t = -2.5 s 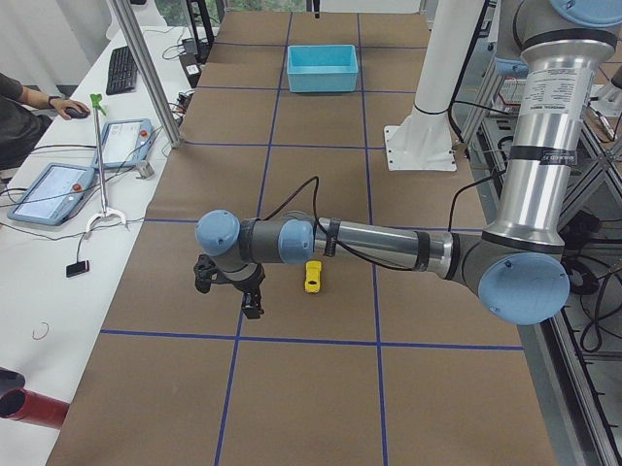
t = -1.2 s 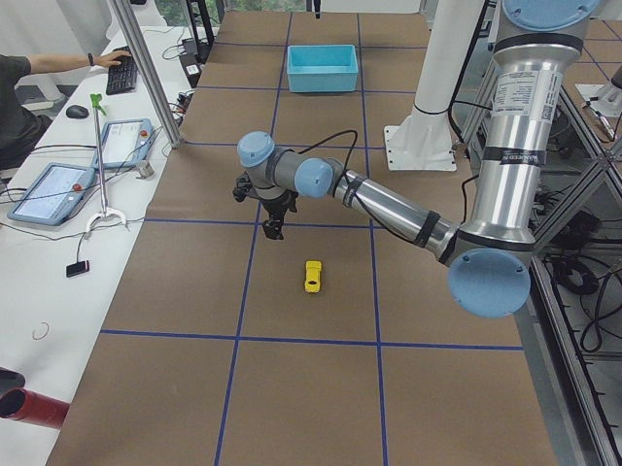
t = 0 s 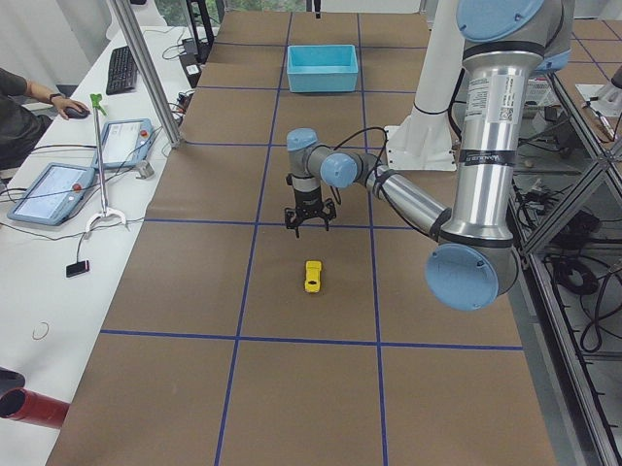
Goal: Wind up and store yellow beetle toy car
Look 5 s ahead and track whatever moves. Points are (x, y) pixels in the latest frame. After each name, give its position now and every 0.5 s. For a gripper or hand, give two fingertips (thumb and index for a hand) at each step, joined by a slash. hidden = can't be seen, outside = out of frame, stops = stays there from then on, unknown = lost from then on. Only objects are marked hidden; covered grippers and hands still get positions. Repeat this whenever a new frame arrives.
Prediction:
yellow beetle toy car: (313, 277) (313, 277) (313, 277) (313, 277) (313, 277) (313, 277) (313, 277) (314, 277) (313, 270) (310, 247) (308, 232)
human hand: (67, 118)/(86, 112) (66, 110)/(88, 104) (66, 112)/(87, 106) (67, 116)/(86, 110) (67, 118)/(86, 113) (68, 117)/(86, 112) (70, 112)/(86, 109) (72, 107)/(86, 107) (74, 104)/(87, 106) stops
robot's left gripper: (298, 238)/(325, 232) (304, 243)/(331, 242) (305, 251)/(332, 253) (308, 262)/(335, 264) (307, 265)/(334, 268) (304, 267)/(331, 271) (303, 267)/(329, 272) (304, 269)/(328, 273) (307, 267)/(322, 270) (302, 236)/(316, 239) (302, 225)/(316, 226)

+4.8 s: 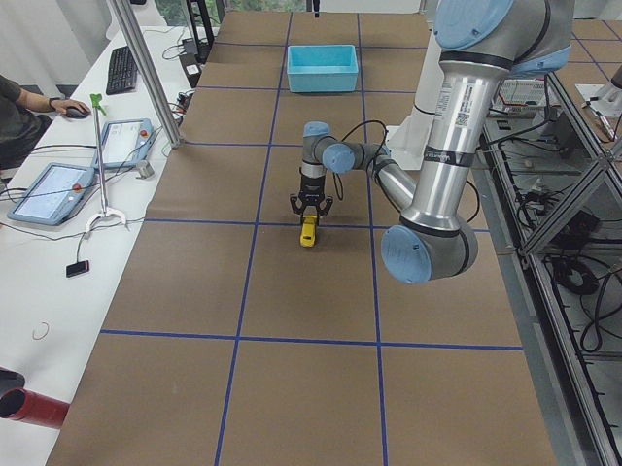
yellow beetle toy car: (308, 231) (307, 234) (305, 236) (304, 239) (305, 242) (308, 247) (310, 252) (312, 257) (314, 261) (316, 266) (318, 271)
robot's left gripper: (303, 226)/(316, 227) (301, 227)/(315, 227) (300, 231)/(313, 231) (298, 233)/(312, 233) (299, 238)/(313, 238) (302, 245)/(316, 245) (304, 249)/(318, 249) (305, 253)/(319, 253) (308, 257)/(322, 257) (310, 262)/(324, 261) (312, 266)/(326, 266)

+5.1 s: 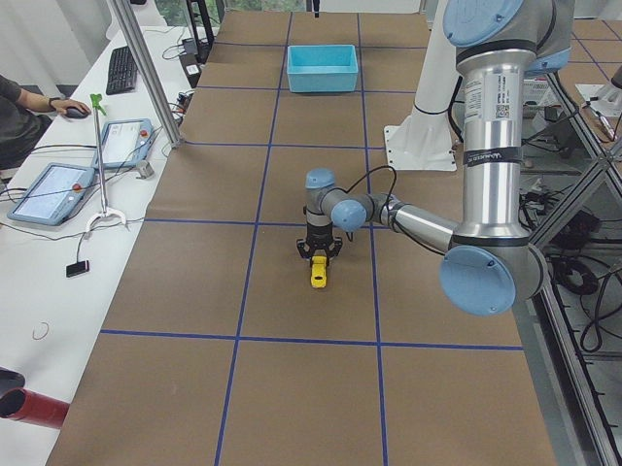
yellow beetle toy car: (319, 272) (321, 275) (322, 277) (324, 280) (325, 282) (327, 283) hidden hidden (332, 113) (333, 107) (333, 102)
robot's left gripper: (312, 267)/(326, 267) (314, 271)/(329, 270) (316, 273)/(330, 273) (317, 276)/(332, 275) (319, 278)/(334, 277) (317, 278)/(335, 277) (313, 276)/(340, 274) (312, 276)/(339, 274) (305, 279)/(333, 276) (296, 281)/(324, 276) (278, 273)/(303, 260)

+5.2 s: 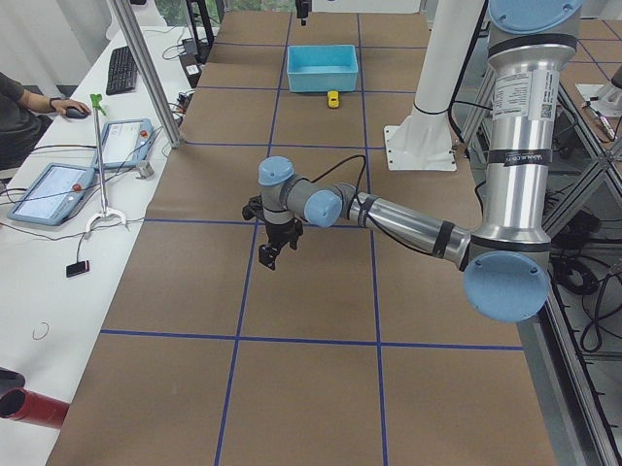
robot's left gripper: (273, 269)/(293, 251) (270, 271)/(279, 245) (264, 285)/(267, 254) (266, 293)/(268, 261) (266, 293)/(267, 261) (267, 295)/(268, 263) (267, 297)/(269, 265) (268, 298)/(269, 265) (278, 306)/(278, 273) (281, 310)/(280, 277) (281, 311)/(281, 278)
robot's right gripper: (305, 27)/(301, 20) (296, 41)/(287, 35) (314, 70)/(299, 66) (347, 89)/(328, 85) (341, 86)/(322, 86) (335, 90)/(316, 91) (336, 93)/(318, 94) (338, 92)/(319, 93) (338, 93)/(320, 94) (337, 94)/(322, 96) (336, 96)/(325, 97)

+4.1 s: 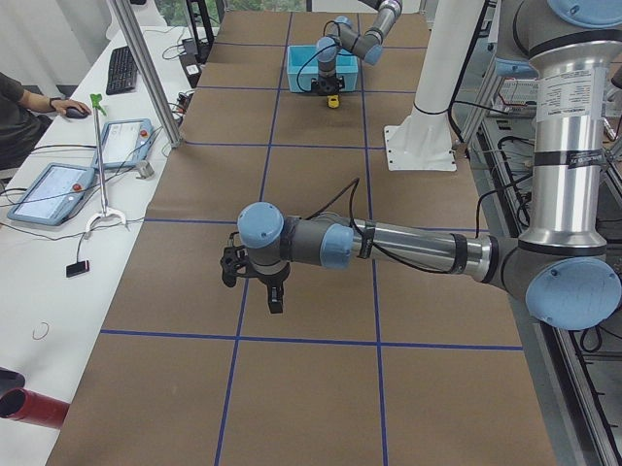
yellow beetle toy car: (333, 99) (333, 100) (332, 101) (332, 101) (332, 101) (326, 87) (321, 74) (321, 72) (324, 70) (337, 70) (346, 70)
robot's right gripper: (338, 93)/(320, 95) (337, 95)/(323, 96) (336, 96)/(325, 97) (337, 97)/(328, 98) (339, 98)/(329, 99) (336, 93)/(327, 94) (325, 67)/(315, 68) (322, 54)/(313, 55) (326, 52)/(310, 54) (307, 25)/(290, 23) outside

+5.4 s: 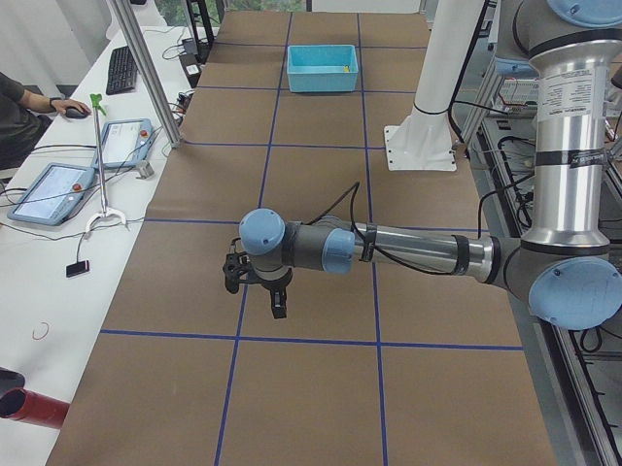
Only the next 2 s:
robot's left gripper: (282, 312)/(281, 279) (277, 315)/(277, 283) (273, 319)/(275, 286) stops

